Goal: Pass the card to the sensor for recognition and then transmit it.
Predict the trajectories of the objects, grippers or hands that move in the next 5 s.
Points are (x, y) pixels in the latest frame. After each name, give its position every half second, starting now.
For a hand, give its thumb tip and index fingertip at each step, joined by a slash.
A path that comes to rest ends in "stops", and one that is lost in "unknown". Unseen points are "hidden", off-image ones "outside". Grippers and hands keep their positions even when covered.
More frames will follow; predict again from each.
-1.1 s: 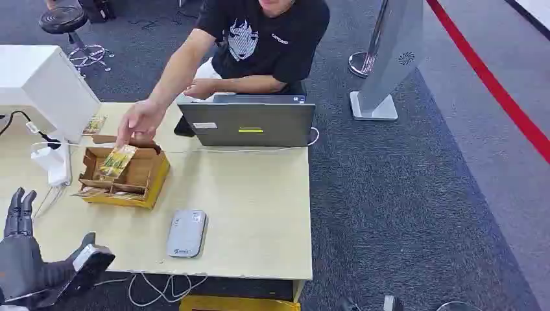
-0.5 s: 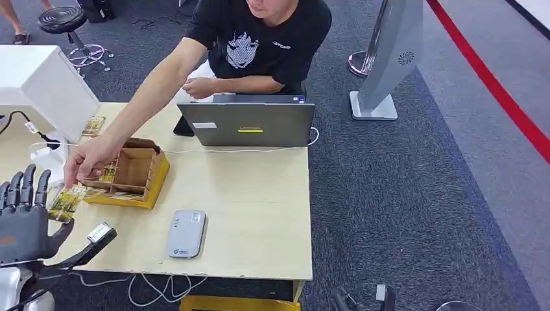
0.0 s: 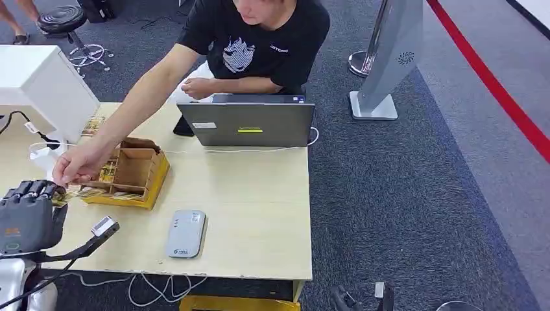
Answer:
yellow printed card: (64, 198) (89, 198) (123, 204) (155, 226) (168, 235) (163, 225) (145, 187) (137, 151) (132, 116) (115, 122) (109, 125)
left robot hand: (64, 204)/(60, 191) (93, 201)/(92, 189) (125, 208)/(125, 196) (157, 229)/(158, 217) (170, 238)/(172, 226) (165, 229)/(167, 217) (144, 194)/(145, 182) (138, 187)/(131, 162) (135, 189)/(120, 146) (137, 216)/(130, 168) (112, 231)/(111, 184)
human hand on the left: (65, 180)/(59, 186) (86, 123)/(78, 127) (174, 74)/(165, 84) (199, 80)/(188, 90) (187, 81)/(177, 87) (160, 92)/(152, 97) (161, 144)/(152, 161) (150, 132)/(144, 145) (136, 103)/(133, 110) (128, 103)/(123, 112) (135, 104)/(129, 116)
human hand on the right: (187, 81)/(181, 88) (187, 79)/(182, 87) (186, 79)/(180, 86) (197, 82)/(192, 90) (198, 84)/(194, 92) (195, 84)/(191, 93) stops

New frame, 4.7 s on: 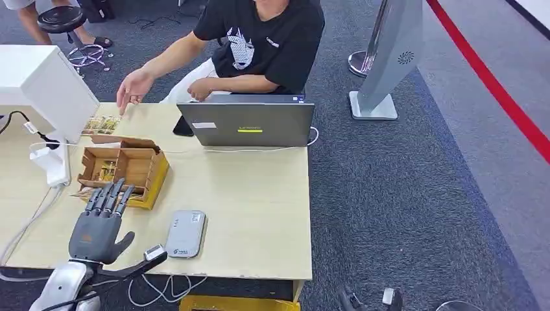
yellow printed card: (89, 192) (89, 192) (89, 192) (89, 192) (91, 189) (99, 170) (108, 151) (114, 136) (111, 135) (102, 117) (91, 104)
left robot hand: (132, 235)/(132, 187) (99, 229)/(98, 182) (107, 219)/(108, 184) (116, 209)/(118, 186) (122, 197)/(124, 184) (118, 178)/(120, 166) (115, 159)/(115, 147) (112, 143)/(111, 132) (112, 142)/(110, 130) (114, 141)/(85, 113) (83, 179)/(28, 150)
human hand on the left: (127, 101)/(120, 114) (141, 107)/(134, 117) (137, 121)/(126, 127) (134, 135)/(119, 136) (130, 145)/(112, 143) (129, 138)/(110, 133) (127, 132)/(108, 124) (125, 128)/(106, 118) (121, 129)/(105, 121) (106, 111)/(93, 105) (86, 98)/(73, 95)

